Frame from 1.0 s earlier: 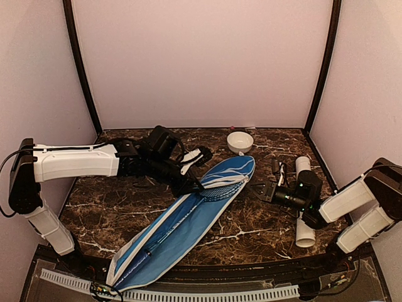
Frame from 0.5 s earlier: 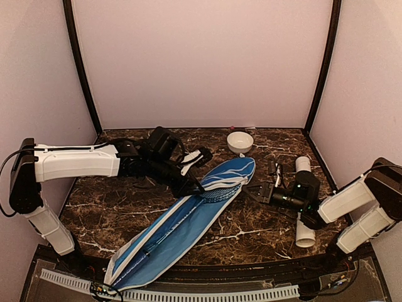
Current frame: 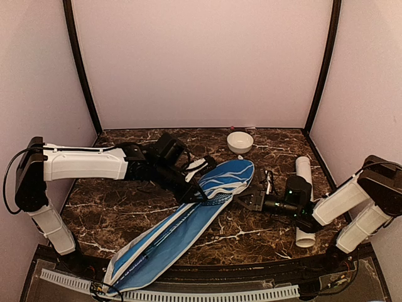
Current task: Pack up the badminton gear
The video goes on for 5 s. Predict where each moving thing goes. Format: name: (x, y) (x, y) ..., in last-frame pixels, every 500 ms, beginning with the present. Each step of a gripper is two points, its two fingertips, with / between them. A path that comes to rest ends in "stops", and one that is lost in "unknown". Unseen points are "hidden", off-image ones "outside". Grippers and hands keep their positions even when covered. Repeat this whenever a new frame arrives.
blue racket bag: (182, 225) (179, 225) (179, 226) (178, 225) (178, 225) (173, 219) (165, 215) (167, 209) (171, 208) (180, 202) (183, 202)
blue badminton racket: (185, 219) (182, 220) (182, 221) (182, 220) (181, 220) (176, 216) (168, 213) (167, 210) (172, 209) (181, 205) (184, 205)
robot's left gripper: (206, 200)/(207, 201) (220, 166)/(230, 177) (230, 184)/(242, 193) (237, 181)/(243, 185) (240, 182)/(240, 182) (232, 165)/(233, 165) (220, 144)/(221, 144) (207, 130)/(207, 130) (194, 124)/(200, 124) (176, 124)/(193, 125) (165, 157)/(181, 158)
robot's right gripper: (234, 198)/(234, 198) (232, 201)/(232, 201) (233, 201)/(233, 202) (232, 201)/(232, 201) (231, 200)/(231, 200) (225, 190)/(226, 190) (201, 189)/(201, 189) (179, 204)/(179, 204) (174, 212)/(175, 212) (186, 217)/(186, 217) (192, 215)/(192, 215)

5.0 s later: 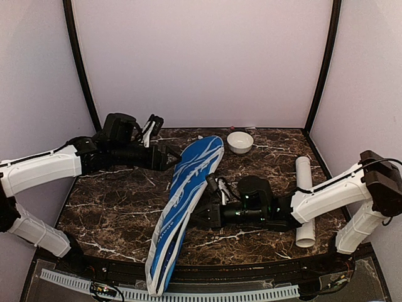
blue racket bag: (183, 202) (187, 203) (188, 204) (192, 204) (198, 204) (205, 196) (205, 191) stops
robot's left gripper: (167, 158)/(181, 160) (183, 181)/(196, 183) (196, 198)/(204, 201) (203, 203)/(204, 203) (210, 195)/(211, 195) (220, 182)/(220, 182) (220, 178)/(220, 178) (220, 179)/(221, 179) (216, 164)/(230, 164) (186, 149)/(205, 153) (113, 155)/(130, 152)
robot's right gripper: (192, 215)/(192, 215) (196, 218)/(196, 218) (198, 219)/(198, 219) (199, 219)/(199, 219) (207, 217)/(207, 217) (215, 230)/(215, 230) (221, 267)/(221, 267) (229, 275)/(230, 275) (232, 261)/(243, 254) (230, 211)/(250, 208) (272, 162)/(291, 168)

